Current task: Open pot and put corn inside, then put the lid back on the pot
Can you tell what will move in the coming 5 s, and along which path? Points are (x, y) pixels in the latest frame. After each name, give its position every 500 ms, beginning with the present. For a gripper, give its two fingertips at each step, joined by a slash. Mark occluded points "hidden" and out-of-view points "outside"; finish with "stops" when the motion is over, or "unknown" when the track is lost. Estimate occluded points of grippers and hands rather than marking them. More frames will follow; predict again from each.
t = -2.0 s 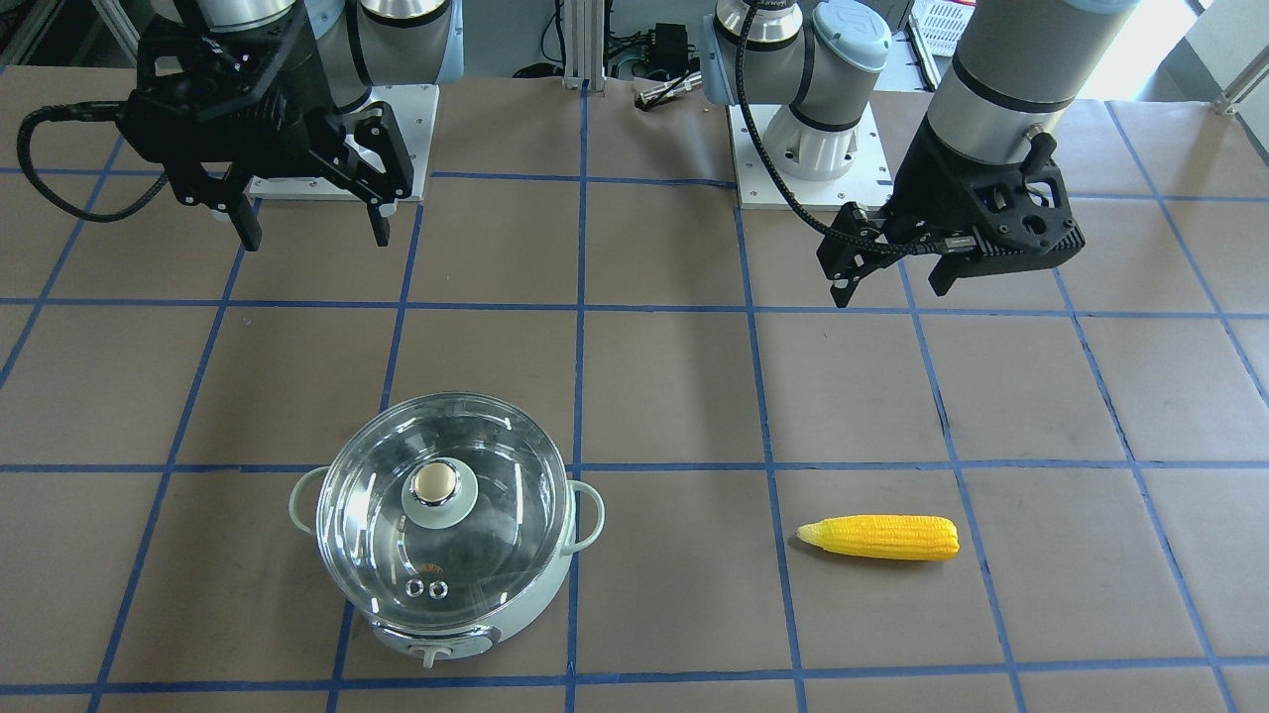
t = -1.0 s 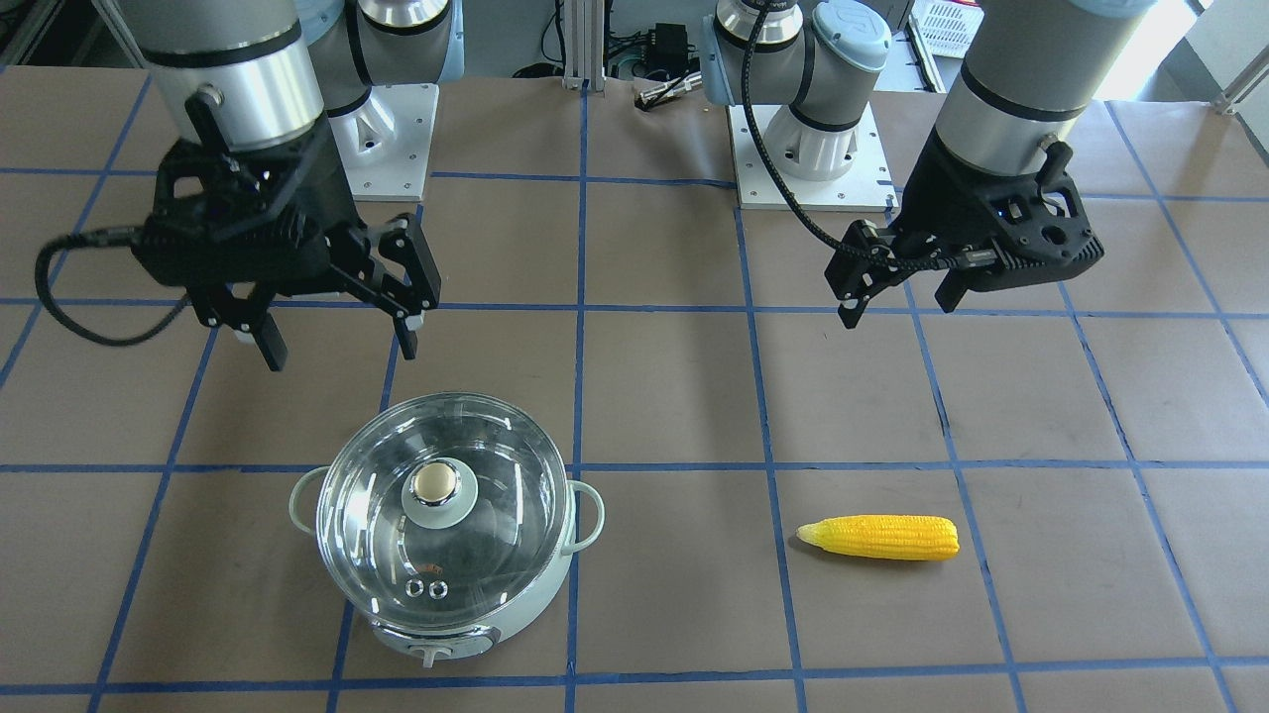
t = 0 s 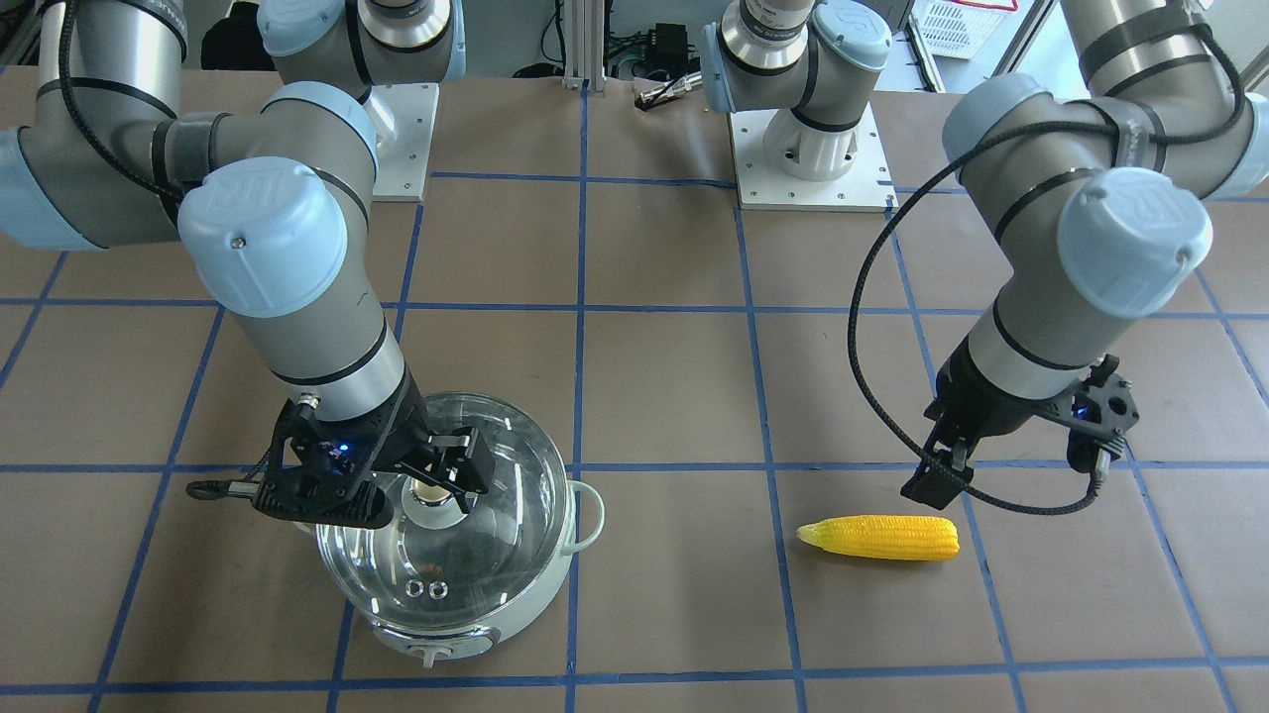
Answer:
glass pot lid: (444, 509) (444, 509) (444, 509) (444, 509) (441, 508) (400, 495) (360, 481) (277, 462) (128, 432) (41, 417) (33, 419)
yellow corn cob: (880, 537) (880, 537) (880, 537) (880, 537) (881, 537) (884, 537) (888, 537) (866, 528) (806, 506) (717, 488) (591, 477)
robot's left gripper: (933, 421)/(912, 493) (897, 455)/(883, 527) (902, 470)/(893, 543) (902, 493)/(904, 568) (897, 498)/(900, 572) (892, 506)/(894, 579) (887, 524)/(887, 561) (915, 513)/(918, 550) (874, 493)/(875, 525) (713, 482)/(706, 509) (583, 471)/(569, 495)
robot's right gripper: (467, 506)/(378, 498) (481, 508)/(392, 495) (489, 500)/(403, 488) (470, 501)/(412, 494) (465, 500)/(417, 494) (460, 493)/(411, 487) (430, 472)/(376, 468) (244, 427)/(181, 423) (75, 397)/(9, 393) (46, 405)/outside (42, 406)/outside

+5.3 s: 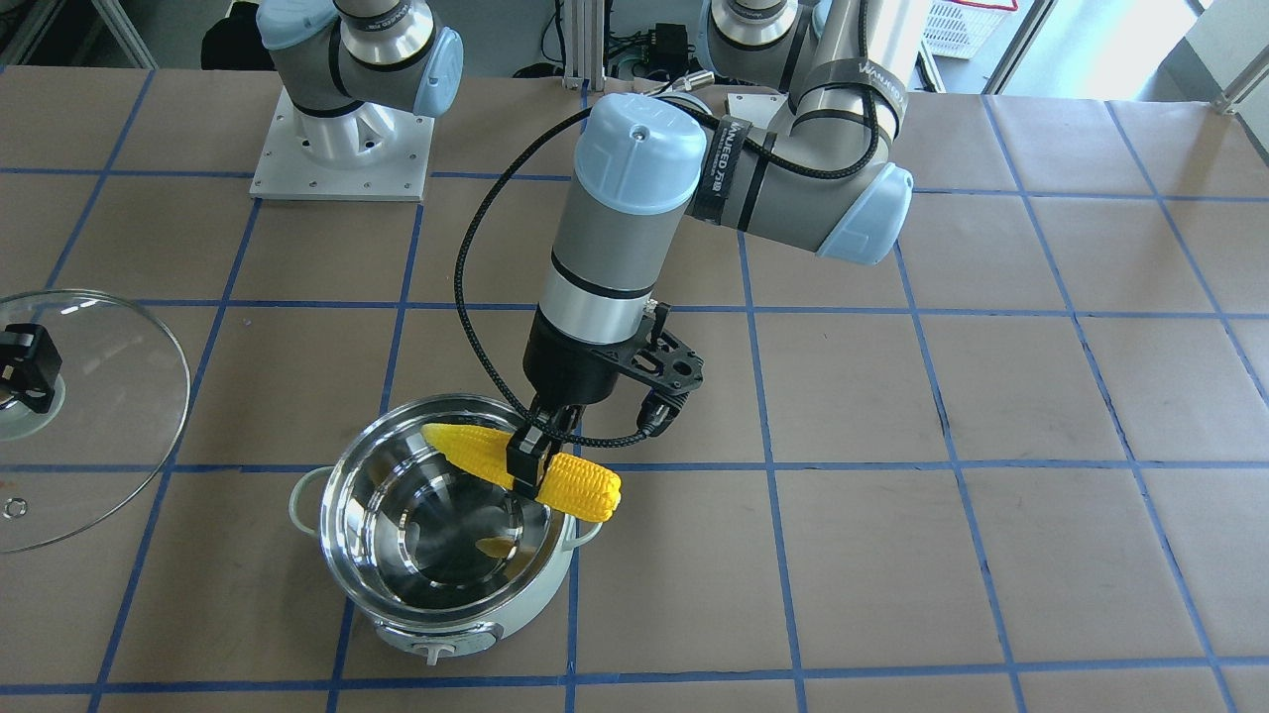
glass pot lid: (30, 420) (30, 420) (30, 420) (32, 420) (33, 420) (51, 431) (71, 444) (189, 470) (320, 498) (427, 519) (433, 511)
yellow corn cob: (525, 471) (485, 491) (456, 510) (454, 526) (452, 542) stops
robot's left gripper: (542, 472)/(527, 495) (490, 494)/(473, 516) (468, 506)/(452, 529) (464, 504)/(450, 528) (452, 480)/(435, 525) (455, 461)/(422, 511) (533, 476)/(459, 517) (688, 501)/(607, 525) (854, 443)/(761, 459) (887, 391)/(788, 404) (884, 374)/(786, 385)
robot's right gripper: (42, 406)/outside (43, 406)/outside (43, 406)/outside (44, 406)/outside (45, 406)/outside (49, 407)/outside (71, 425)/(5, 424) (239, 471)/(175, 466) (424, 504)/(368, 497) (450, 510)/(399, 500) (454, 501)/(404, 490)

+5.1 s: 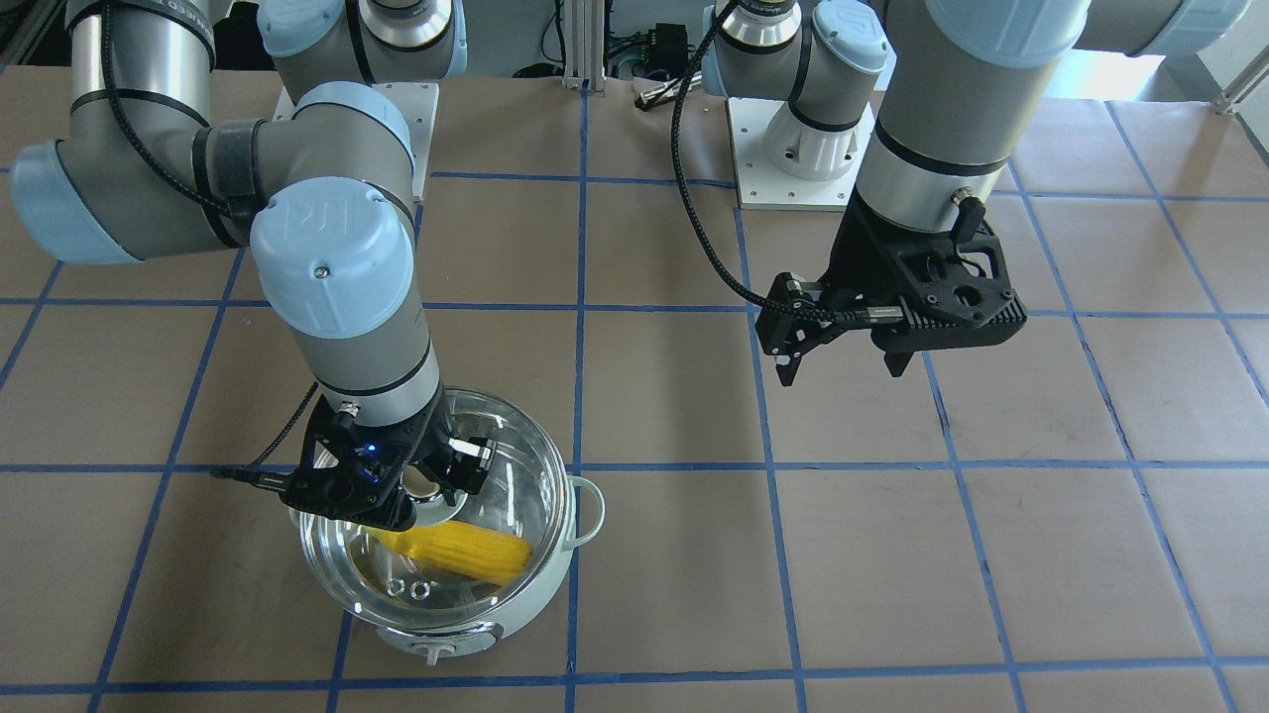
robot's left gripper: (885, 371)/(787, 380) (888, 368)/(788, 373) (889, 368)/(788, 373) (889, 365)/(787, 370) (910, 354)/(807, 358) (930, 365)/(831, 367) (930, 359)/(832, 364) (925, 362)/(828, 367) stops
robot's right gripper: (454, 499)/(405, 489) (459, 496)/(410, 486) (460, 496)/(412, 486) (462, 496)/(414, 487) (466, 499)/(411, 487) (475, 499)/(399, 484) (463, 498)/(413, 488) (460, 493)/(413, 484) (467, 494)/(406, 482) (467, 472)/(368, 462) (377, 372)/(260, 371)

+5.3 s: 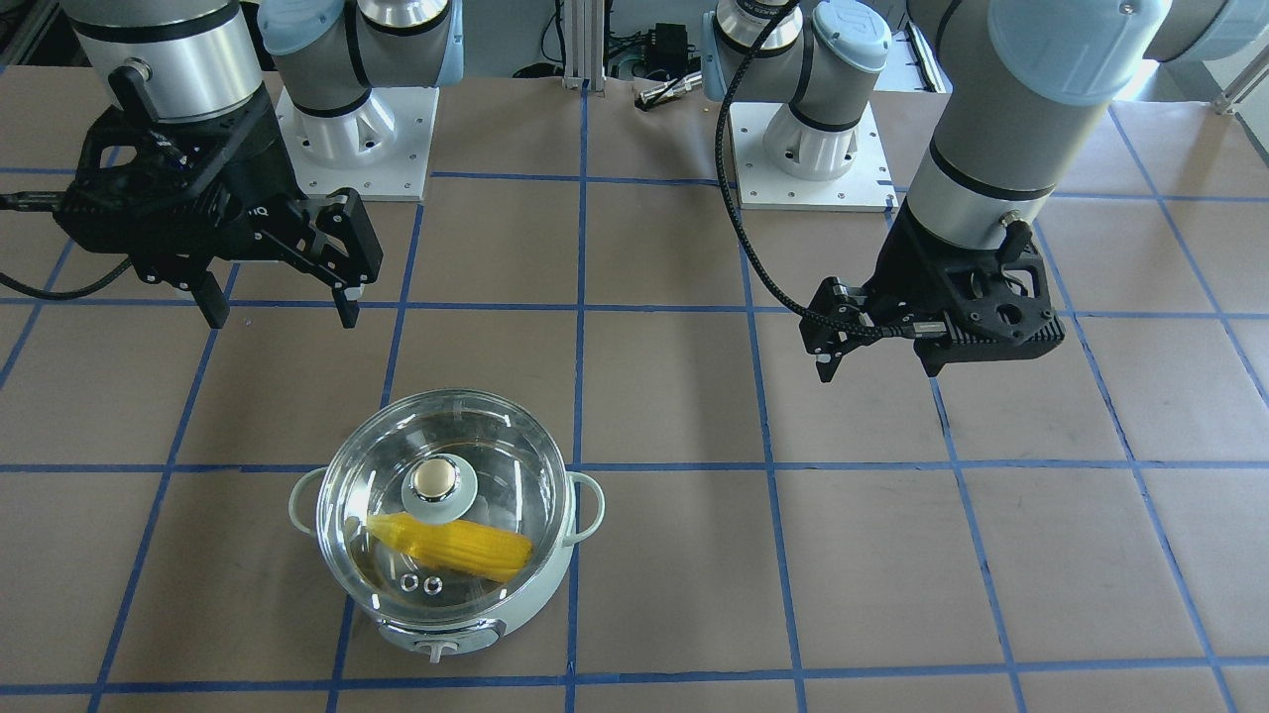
robot's left gripper: (921, 370)/(826, 376) (921, 370)/(825, 376) (921, 369)/(825, 375) (926, 343)/(828, 349) (923, 311)/(826, 316) (919, 318)/(823, 322) stops
robot's right gripper: (352, 329)/(231, 328) (365, 309)/(250, 312) (357, 286)/(242, 286) stops

